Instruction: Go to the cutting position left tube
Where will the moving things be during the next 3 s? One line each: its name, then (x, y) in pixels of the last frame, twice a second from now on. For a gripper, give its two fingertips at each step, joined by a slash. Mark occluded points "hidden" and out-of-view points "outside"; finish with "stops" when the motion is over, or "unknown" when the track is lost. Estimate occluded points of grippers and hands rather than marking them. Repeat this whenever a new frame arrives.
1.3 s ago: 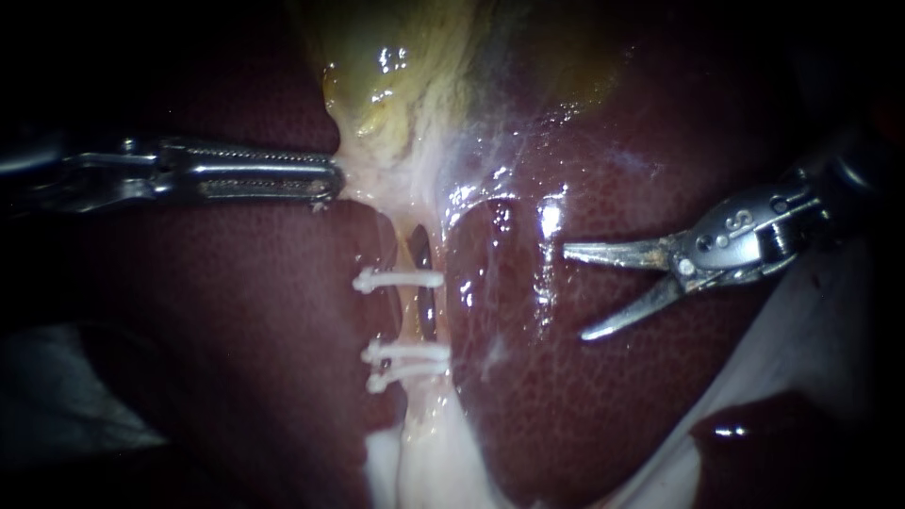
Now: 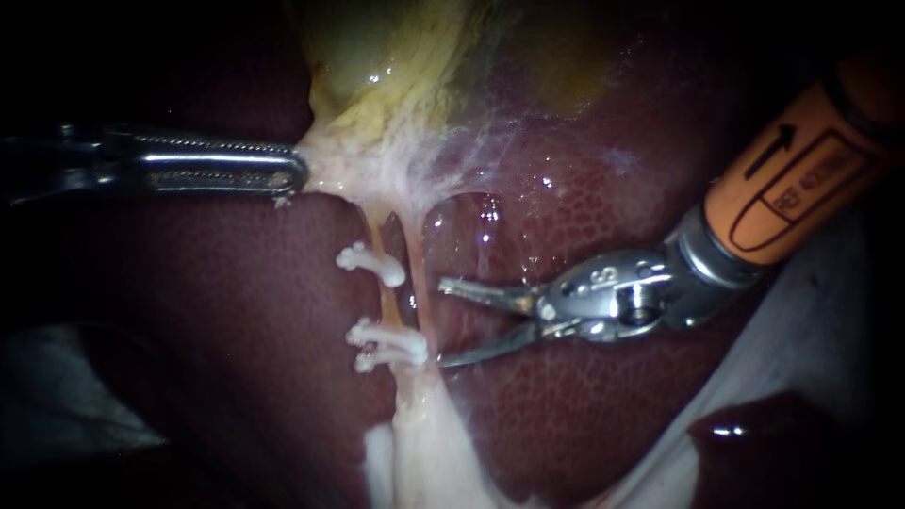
right gripper: (440, 284)/(434, 363) (423, 285)/(414, 359) (407, 285)/(394, 355) (384, 287)/(369, 353) (349, 290)/(337, 356) (315, 294)/(305, 359) (294, 296)/(286, 361)

